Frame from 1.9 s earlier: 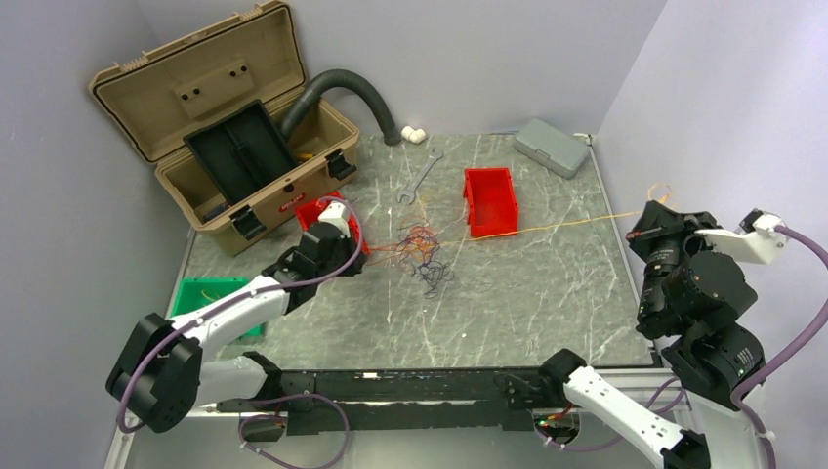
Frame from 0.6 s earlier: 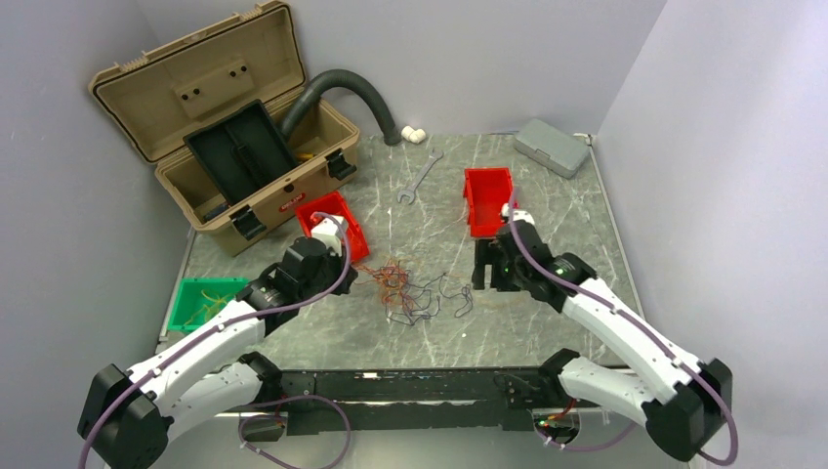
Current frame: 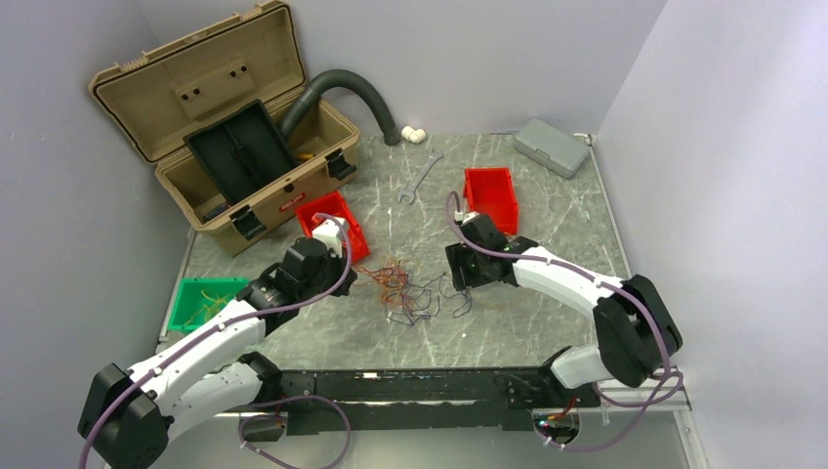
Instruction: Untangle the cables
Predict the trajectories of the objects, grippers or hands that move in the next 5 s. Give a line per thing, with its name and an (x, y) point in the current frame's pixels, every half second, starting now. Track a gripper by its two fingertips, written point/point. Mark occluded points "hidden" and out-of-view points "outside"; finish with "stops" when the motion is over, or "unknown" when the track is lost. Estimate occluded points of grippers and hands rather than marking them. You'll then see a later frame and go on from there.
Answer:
yellow-orange cable: (498, 298) (498, 298) (498, 292) (498, 286) (498, 281) (498, 281) (496, 290) (530, 293) (530, 293) (527, 293) (521, 293)
dark purple cable: (440, 298) (440, 298) (439, 290) (439, 281) (439, 273) (437, 277) (425, 283) (401, 302) stops
robot's left gripper: (356, 275)/(356, 275) (355, 276)/(355, 276) (360, 276)/(368, 279) (360, 268)/(390, 280) (381, 263)/(412, 277) (420, 252)/(448, 269) (411, 261)/(411, 261) (365, 268)/(365, 268) (375, 277)/(375, 277) (382, 289)/(382, 289) (384, 289)/(384, 289)
robot's right gripper: (455, 284)/(476, 278) (453, 279)/(463, 275) (458, 264)/(459, 264) (466, 258)/(467, 258) (470, 255)/(470, 255) (467, 257)/(468, 257) (496, 255)/(497, 255) (543, 259)/(543, 259) (544, 256)/(545, 256) (534, 246)/(564, 272) (555, 273)/(578, 304)

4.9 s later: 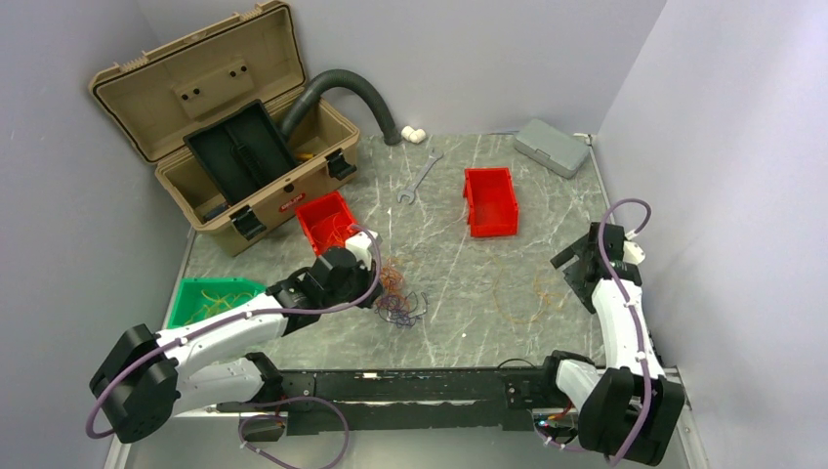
yellow-orange cable: (523, 293) (518, 293) (510, 293) (502, 292) (489, 292) (480, 293) (477, 293) stops
robot's right gripper: (560, 268)/(584, 300) (530, 270)/(552, 298) (507, 263)/(540, 280) (513, 270)/(519, 273) (513, 264)/(514, 265) (487, 270)/(516, 279) (487, 265)/(522, 274) (468, 271)/(502, 276) (453, 275)/(488, 277) (451, 276)/(485, 279) (473, 280)/(473, 280)

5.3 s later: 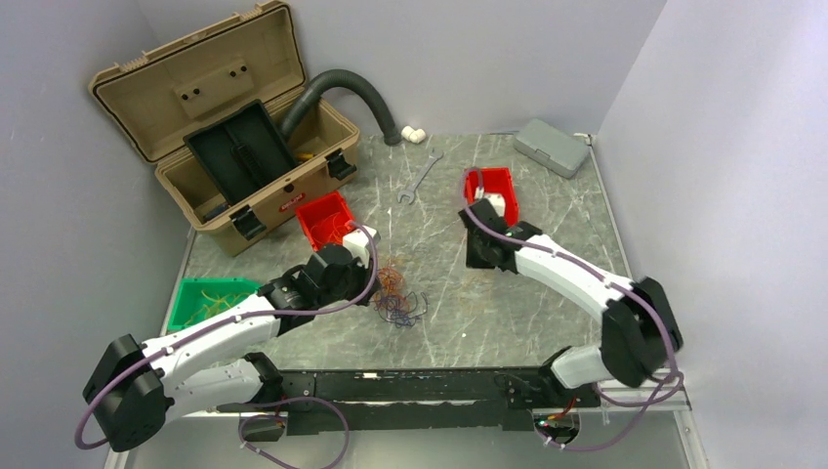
yellow-orange cable: (476, 285) (494, 220) (499, 176) (496, 191) (492, 207) stops
robot's left gripper: (380, 284)/(380, 284) (382, 284)/(382, 284) (386, 283)/(386, 283) (387, 282)/(387, 282) (386, 283)/(386, 283) (386, 282)/(386, 282) (386, 282)/(386, 282) (386, 281)/(386, 281) (384, 282)/(384, 282) (378, 293)/(378, 293) (366, 302)/(366, 302)
robot's right gripper: (476, 260)/(476, 261) (508, 185)/(508, 185) (518, 126)/(518, 126) (505, 169)/(506, 169) (490, 188)/(490, 188) (484, 209)/(484, 209) (480, 206)/(492, 208) (482, 190)/(503, 194) (456, 240)/(491, 239) (431, 276)/(462, 270) (401, 291)/(429, 284)

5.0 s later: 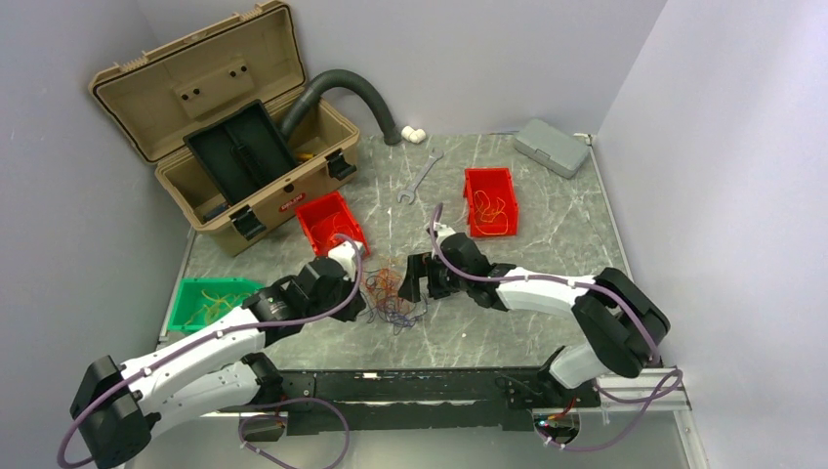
dark purple cable: (399, 307) (392, 308) (391, 310) (420, 292) (384, 299) (360, 283) (368, 272) (392, 279) (416, 287) stops
red-orange cable: (387, 288) (386, 290) (384, 285) (479, 260) (486, 268) (482, 272) (481, 272) (486, 273) (492, 273) (506, 280) (494, 281)
dark purple cable: (401, 308) (399, 308) (404, 308) (467, 281) (483, 286) (487, 290) (487, 291) (493, 291) (499, 291) (510, 296) (506, 299)
robot's left gripper: (364, 304)/(364, 304) (361, 316)/(361, 316) (361, 315)/(361, 315) (378, 304)/(378, 304) (355, 285)/(355, 285) (346, 253)/(346, 253) (384, 239)/(384, 239) (418, 260)/(418, 260) (418, 259)/(418, 259) (419, 268)/(419, 268) (412, 268)/(412, 268)
robot's right gripper: (399, 293)/(426, 286) (367, 292)/(391, 287) (391, 286)/(392, 286) (487, 257)/(487, 257) (514, 271)/(515, 271) (482, 272)/(483, 272) (526, 277)/(527, 277) (527, 277)/(527, 277) (506, 273)/(507, 273) (524, 276)/(525, 277) (492, 257)/(521, 263)

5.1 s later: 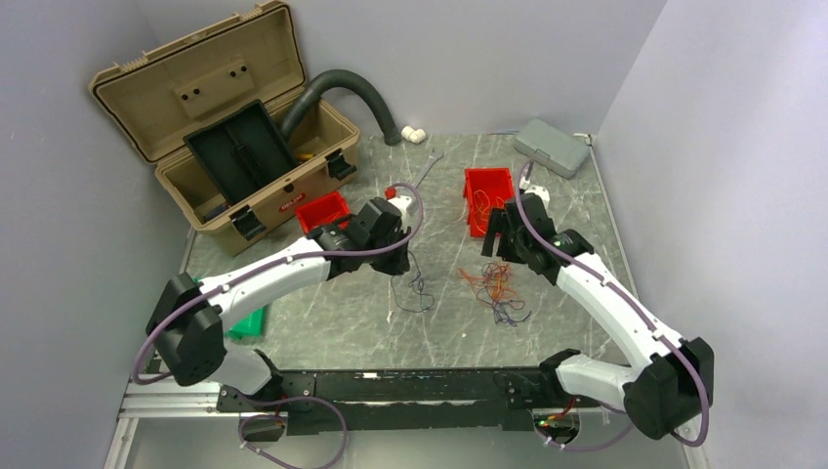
yellow-orange cable: (489, 211) (489, 211) (489, 211) (489, 211) (489, 211) (489, 211) (488, 209) (433, 221) (367, 299) (340, 332) (340, 332)
dark purple cable: (413, 288) (383, 293) (310, 269) (321, 275) (347, 287) (363, 294) (358, 292) (320, 249) (322, 240) (351, 240) (391, 245)
robot's left gripper: (408, 267)/(408, 267) (379, 270)/(379, 270) (299, 241)/(299, 241) (308, 268)/(308, 268) (350, 272)/(350, 272) (356, 271)/(356, 271) (346, 268)/(346, 268) (304, 220)/(304, 220) (284, 195)/(284, 195) (351, 206)/(351, 206) (395, 214)/(395, 214)
robot's right gripper: (487, 246)/(520, 252) (481, 206)/(509, 212) (369, 249)/(391, 236) (437, 204)/(463, 202) (484, 194)/(507, 196) (481, 205)/(502, 207) (494, 196)/(494, 196) (419, 197)/(419, 197) (359, 279)/(386, 262) (413, 256)/(441, 241) (398, 260)/(421, 237)

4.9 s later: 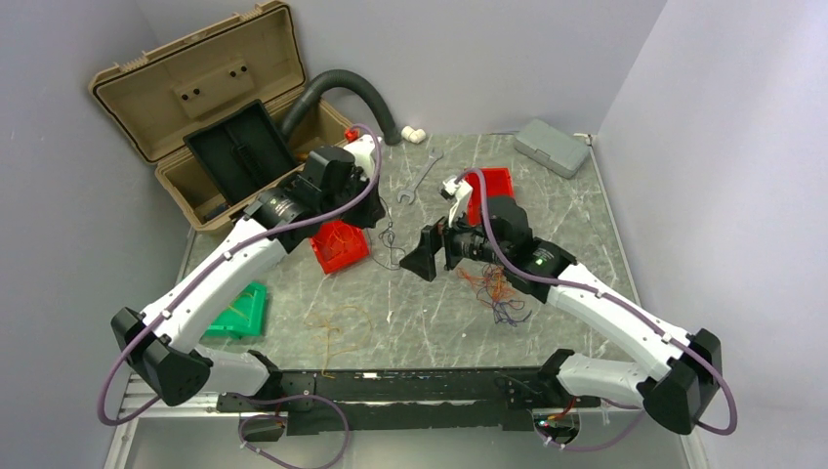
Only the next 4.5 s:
yellow-orange cable: (340, 332) (340, 332) (340, 332) (340, 332) (340, 332) (340, 332) (340, 332) (339, 334) (326, 322) (241, 306)
dark purple cable: (387, 244) (405, 248) (446, 238) (484, 200) (486, 208) stops
robot's left gripper: (385, 213)/(385, 213) (414, 218)/(414, 218) (381, 215)/(410, 218) (319, 272)/(355, 265) (307, 298)/(341, 282) (304, 326)/(340, 311) (312, 342)/(349, 329) (326, 336)/(338, 330) (305, 313)/(305, 313) (239, 288)/(239, 288)
robot's right gripper: (401, 261)/(424, 239) (390, 262)/(413, 236) (428, 235)/(429, 235) (486, 198)/(487, 198) (482, 196)/(507, 195) (476, 189)/(513, 190) (473, 190)/(509, 189) (474, 193)/(510, 192) (474, 199)/(509, 197) (466, 200)/(500, 198)

